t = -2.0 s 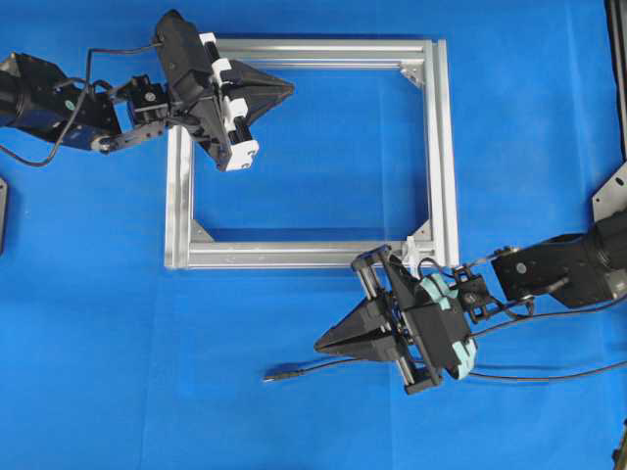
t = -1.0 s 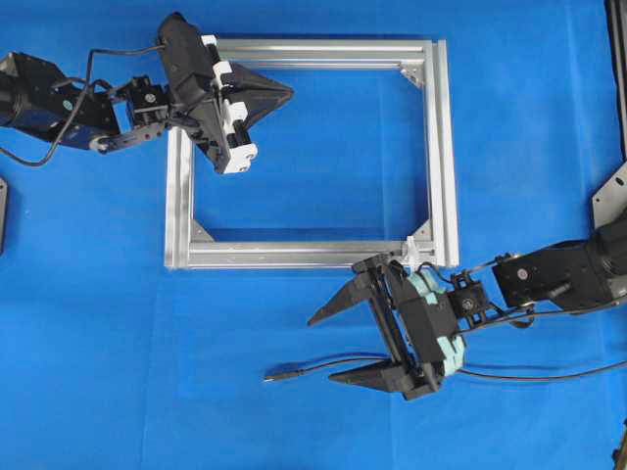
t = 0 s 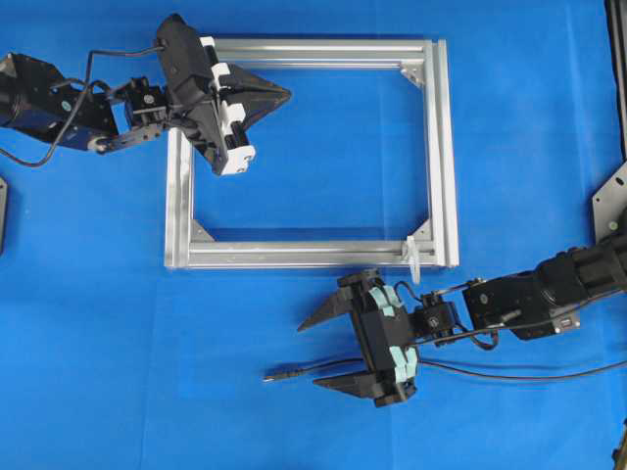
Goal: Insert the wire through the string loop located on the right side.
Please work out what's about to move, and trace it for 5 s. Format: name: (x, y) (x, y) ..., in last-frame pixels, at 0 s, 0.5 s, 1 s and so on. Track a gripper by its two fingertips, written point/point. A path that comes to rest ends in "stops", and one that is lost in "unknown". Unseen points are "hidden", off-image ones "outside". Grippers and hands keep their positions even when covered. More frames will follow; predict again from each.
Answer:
black wire with plug: (446, 368) (445, 355) (445, 355) (445, 355) (445, 355) (445, 355) (445, 355) (446, 355) (462, 341) (499, 310) (525, 281)
robot's right gripper: (311, 388)/(298, 330) (304, 359)/(304, 357) (305, 359)/(304, 358) (309, 362)/(308, 360) (310, 361)/(309, 360) (310, 361)/(309, 360) (310, 361)/(309, 360) (310, 361)/(309, 360) (335, 352)/(334, 350) (424, 315)/(423, 314) (485, 295)/(484, 293)

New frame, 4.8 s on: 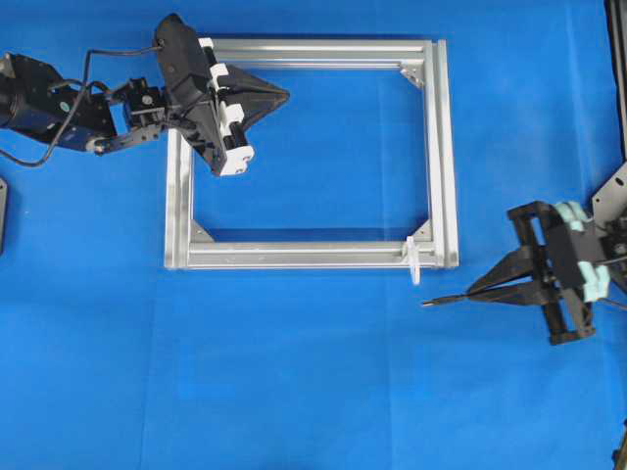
black wire with plug: (524, 289) (526, 271) (527, 260) (527, 257) (527, 257) (527, 257) (526, 257) (524, 257) (514, 259) (505, 261) (505, 261)
robot's left gripper: (279, 103)/(280, 107) (279, 103)/(280, 107) (279, 103)/(280, 107) (279, 103)/(280, 107) (279, 104)/(280, 107) (279, 103)/(280, 107) (279, 103)/(280, 107) (279, 103)/(280, 107) (279, 103)/(280, 107) (279, 104)/(280, 108) (290, 194)/(290, 198)
robot's right gripper: (469, 298)/(468, 297) (483, 288)/(483, 287) (471, 257)/(471, 256) (472, 257)/(471, 255) (471, 257)/(471, 255) (471, 257)/(471, 255) (471, 257)/(471, 255) (469, 257)/(469, 256) (440, 258)/(440, 256) (427, 259)/(427, 258) (427, 259)/(427, 258)

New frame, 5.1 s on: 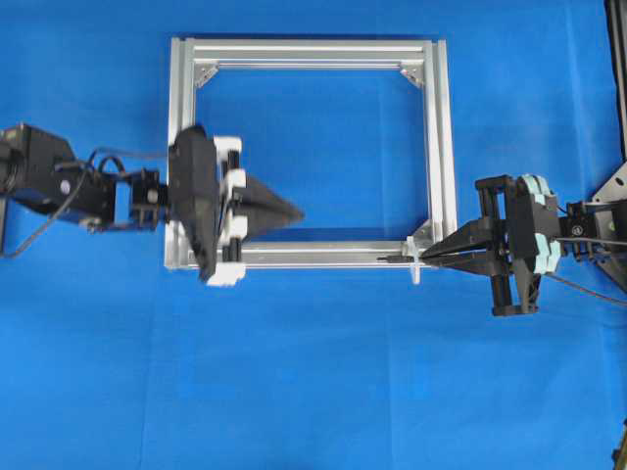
robot's left gripper: (290, 217)/(290, 221) (289, 249)/(289, 253) (351, 254)/(351, 258) (392, 253)/(392, 257) (391, 226)/(390, 289) (388, 232)/(387, 295) (388, 237)/(388, 298) (388, 237)/(388, 298) (388, 237)/(388, 298) (388, 264)/(388, 273) (388, 264)/(387, 274)

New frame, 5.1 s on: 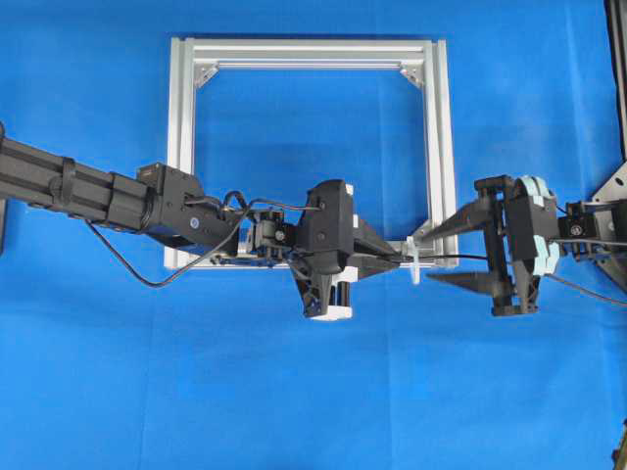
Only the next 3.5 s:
black wire with plug: (505, 262) (495, 266) (448, 289) (399, 272) (386, 269) (398, 264) stops
robot's left gripper: (388, 265)/(387, 274) (371, 267)/(371, 276) (286, 269)/(284, 278) (180, 249)/(179, 258) (143, 243)/(141, 252) (150, 230)/(143, 270) (149, 223)/(139, 278) (164, 219)/(152, 278)
robot's right gripper: (428, 277)/(425, 241) (429, 293)/(424, 226) (421, 295)/(416, 227) (414, 298)/(409, 230) (414, 298)/(409, 230) (414, 298)/(410, 230) (412, 300)/(407, 232) (428, 298)/(419, 225)

